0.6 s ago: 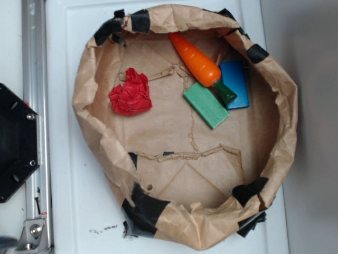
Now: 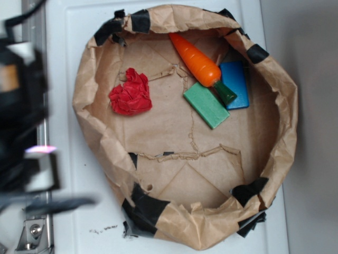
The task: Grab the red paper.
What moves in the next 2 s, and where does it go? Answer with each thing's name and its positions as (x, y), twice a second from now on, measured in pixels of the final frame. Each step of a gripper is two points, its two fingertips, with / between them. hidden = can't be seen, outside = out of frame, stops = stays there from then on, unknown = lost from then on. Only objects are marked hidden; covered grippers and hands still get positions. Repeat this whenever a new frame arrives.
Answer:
black robot gripper: outside (159, 70)/(194, 76) (173, 60)/(207, 70) (159, 67)/(193, 74) (145, 74)/(180, 78)

